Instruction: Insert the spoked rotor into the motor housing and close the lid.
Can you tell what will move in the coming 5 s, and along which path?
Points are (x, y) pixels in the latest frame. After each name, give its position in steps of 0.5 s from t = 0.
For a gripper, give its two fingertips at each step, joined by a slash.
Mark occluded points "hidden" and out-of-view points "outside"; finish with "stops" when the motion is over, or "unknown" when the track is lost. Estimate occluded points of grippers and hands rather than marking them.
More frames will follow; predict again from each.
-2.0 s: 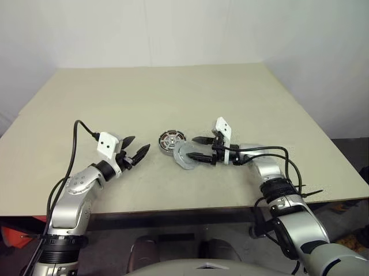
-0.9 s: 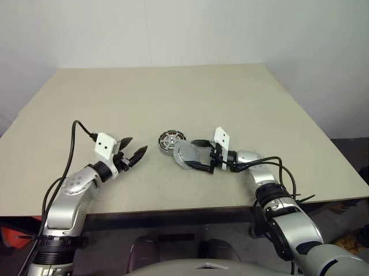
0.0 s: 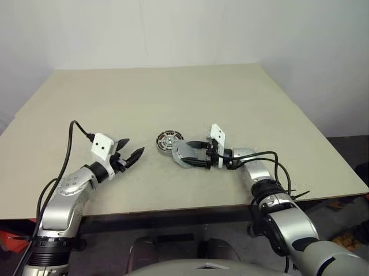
gray round lid: (185, 154) (181, 148) (177, 142) (169, 137) (163, 136) (160, 137) (159, 137) (161, 138) stops
round motor housing: (170, 143) (168, 142) (167, 141) (164, 140) (162, 140) (160, 140) (159, 140) (161, 140) stops
left gripper: (144, 147)/(130, 139) (145, 149)/(130, 141) (145, 151)/(130, 143) stops
right gripper: (181, 159)/(186, 143) (177, 152)/(183, 138) (172, 143)/(180, 134) (163, 137)/(174, 129) (157, 137)/(167, 127) (151, 139)/(162, 126) (145, 140)/(160, 125) (164, 127)/(177, 114) (174, 135)/(183, 120) (162, 135)/(171, 122) (155, 139)/(164, 124)

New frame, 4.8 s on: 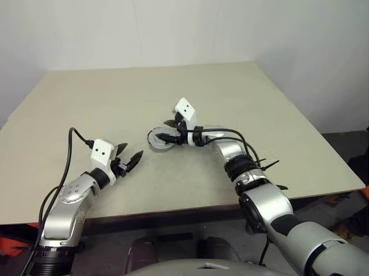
right gripper: (156, 135)/(164, 122) (154, 143)/(164, 127) (155, 141)/(164, 128) (153, 138)/(163, 127) stops

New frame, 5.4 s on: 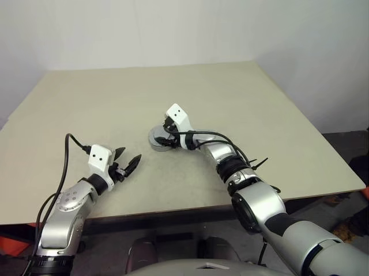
left gripper: (141, 154)/(126, 147) (141, 154)/(126, 147) (141, 155)/(125, 148) (142, 140)/(134, 144) (143, 125)/(145, 141) (157, 129)/(156, 141) (157, 132)/(157, 142) (153, 133)/(155, 143) (154, 135)/(155, 144) (156, 137)/(156, 145) (155, 133)/(155, 143)
right gripper: (155, 138)/(164, 126) (155, 139)/(164, 127) (155, 139)/(163, 128) (155, 139)/(163, 128) (155, 139)/(164, 128) (155, 139)/(164, 128) (155, 139)/(164, 128) (155, 139)/(164, 127) (156, 139)/(165, 127) (158, 139)/(167, 127) (161, 139)/(172, 127)

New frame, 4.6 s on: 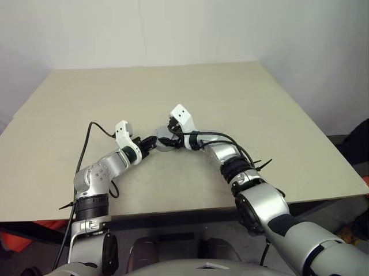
gray round lid: (167, 137) (169, 137) (169, 137) (169, 137) (169, 137) (167, 138) (164, 137) (161, 135) (161, 133) (162, 126) (162, 117)
round motor housing: (167, 140) (169, 141) (169, 141) (169, 140) (169, 141) (167, 141) (165, 140) (161, 138) (161, 136) (163, 130) (162, 121)
left gripper: (156, 137)/(156, 145) (155, 133)/(155, 142) (158, 129)/(155, 139) (160, 131)/(157, 141) (158, 136)/(156, 145) (157, 137)/(155, 146) (155, 137)/(153, 146) (152, 135)/(150, 144) (153, 139)/(152, 148) (140, 132)/(139, 143) (127, 124)/(126, 135)
right gripper: (158, 139)/(168, 126) (161, 140)/(172, 127) (159, 142)/(172, 127) (161, 137)/(174, 125) (175, 124)/(188, 121) (174, 131)/(183, 136) (165, 133)/(175, 142) (153, 132)/(164, 143) (156, 130)/(164, 140) (159, 122)/(166, 133) (160, 113)/(165, 124)

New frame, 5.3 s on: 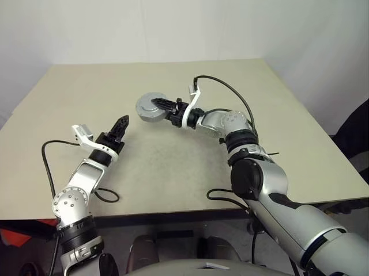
gray round lid: (153, 105) (146, 110) (145, 110) (143, 110) (143, 110) (140, 114) (128, 120) (93, 131) (77, 141) (73, 147) (77, 146)
round motor housing: (153, 109) (146, 114) (145, 114) (144, 114) (143, 114) (141, 117) (128, 123) (94, 135) (78, 145) (74, 150) (77, 149)
left gripper: (128, 115)/(125, 128) (134, 103)/(136, 123) (135, 103)/(137, 124) (137, 105)/(138, 120) (137, 105)/(138, 119) (134, 109)/(134, 123) (120, 115)/(121, 129) (86, 127)/(88, 140) (68, 133)/(72, 149) (35, 131)/(40, 151) (71, 105)/(56, 116)
right gripper: (151, 101)/(156, 113) (143, 105)/(148, 117) (142, 106)/(148, 117) (142, 105)/(147, 117) (141, 105)/(147, 117) (141, 103)/(148, 116) (145, 98)/(154, 112) (148, 97)/(159, 109) (147, 101)/(158, 113) (146, 106)/(158, 118) (154, 100)/(168, 101)

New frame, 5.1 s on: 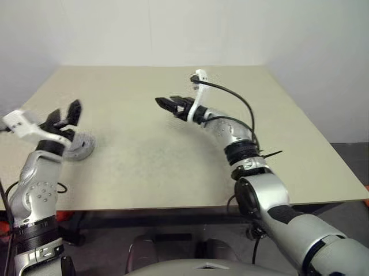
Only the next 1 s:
left gripper: (78, 99)/(59, 109) (146, 126)/(126, 119) (148, 126)/(128, 118)
right gripper: (155, 98)/(170, 97) (189, 113)/(202, 102) (187, 120)/(200, 108)

